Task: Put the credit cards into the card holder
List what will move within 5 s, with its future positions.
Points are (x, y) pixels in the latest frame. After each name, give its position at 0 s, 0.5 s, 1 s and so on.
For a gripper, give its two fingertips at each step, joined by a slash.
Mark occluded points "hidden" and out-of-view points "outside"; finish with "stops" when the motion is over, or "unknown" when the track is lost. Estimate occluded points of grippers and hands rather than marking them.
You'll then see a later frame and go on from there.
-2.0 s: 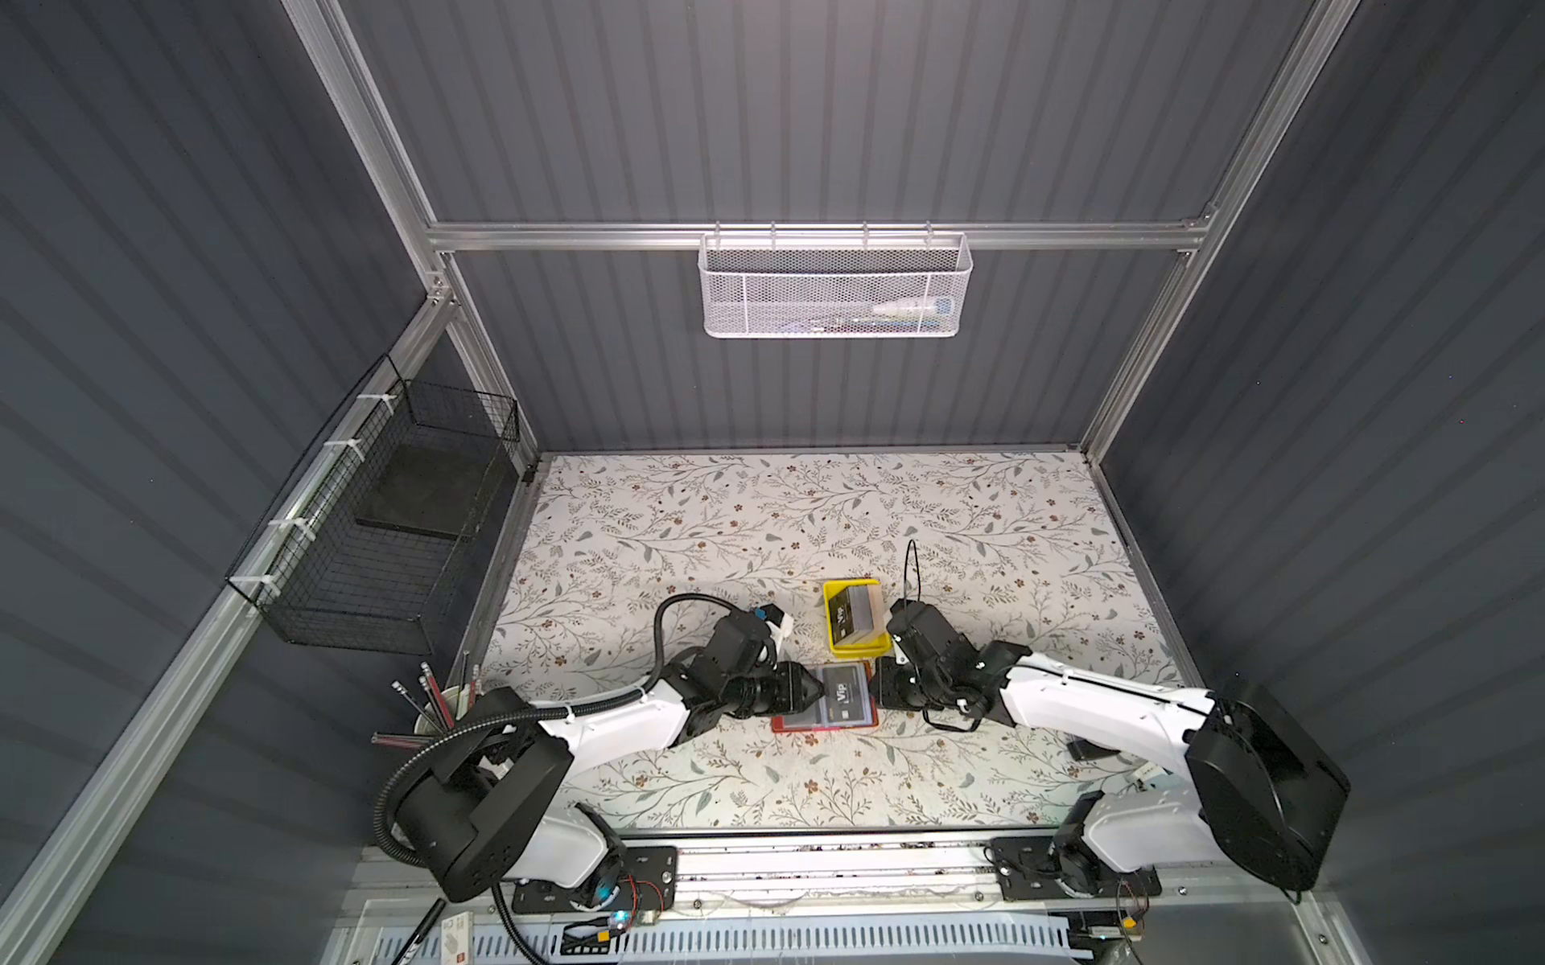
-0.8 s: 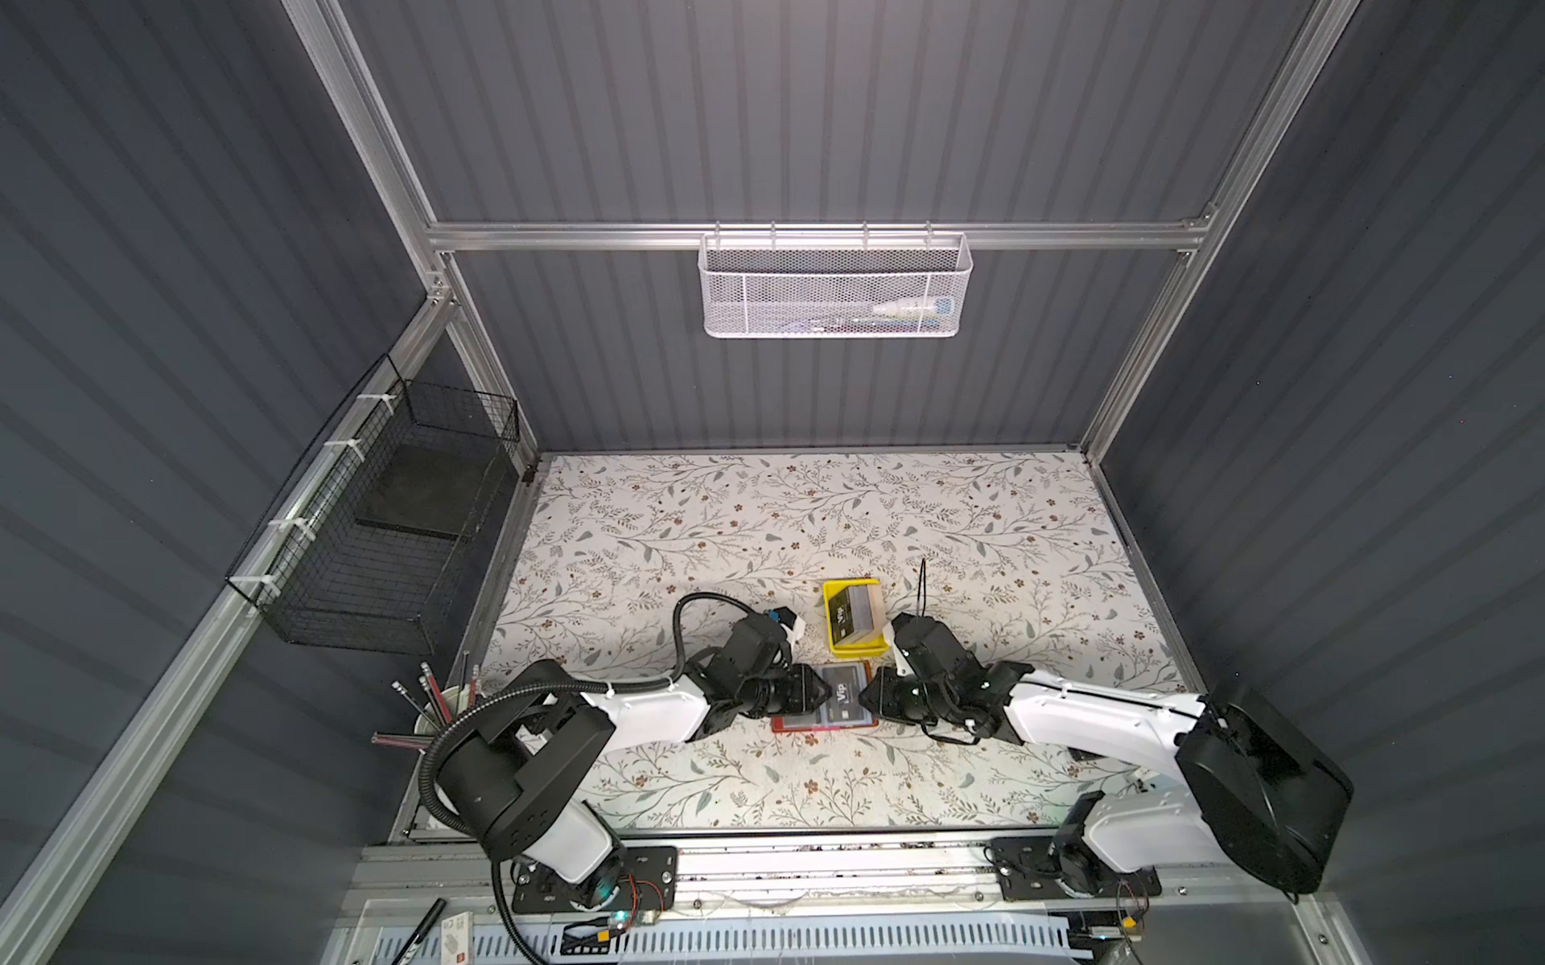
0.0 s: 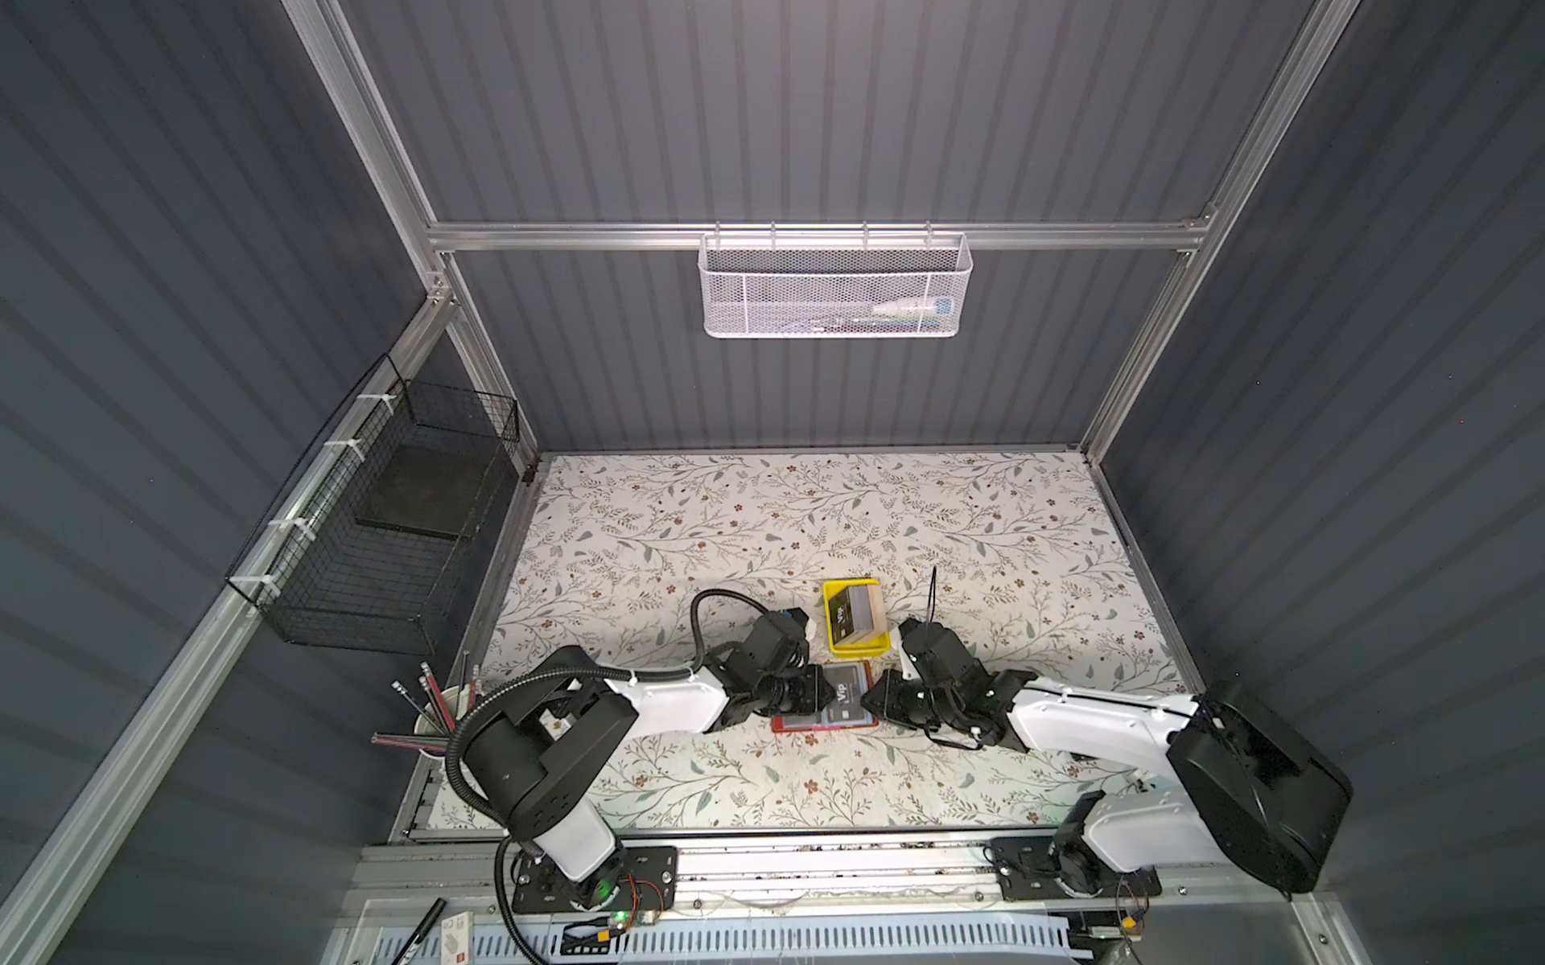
robot's left gripper: (827, 695)/(834, 695) (826, 696)/(830, 696) (826, 697)/(830, 697) (827, 697)/(830, 697) (827, 697)/(831, 697) (828, 698)/(834, 697) (824, 685)/(834, 684) (798, 662)/(808, 660) (782, 661)/(793, 658) (792, 658)/(803, 655) (813, 633)/(824, 631)
robot's right gripper: (861, 702)/(868, 704) (859, 702)/(866, 704) (858, 702)/(866, 704) (858, 705)/(867, 707) (856, 703)/(864, 706) (854, 702)/(861, 704) (851, 698)/(862, 700) (824, 688)/(838, 689) (799, 686)/(816, 687) (842, 648)/(865, 650) (862, 625)/(898, 629)

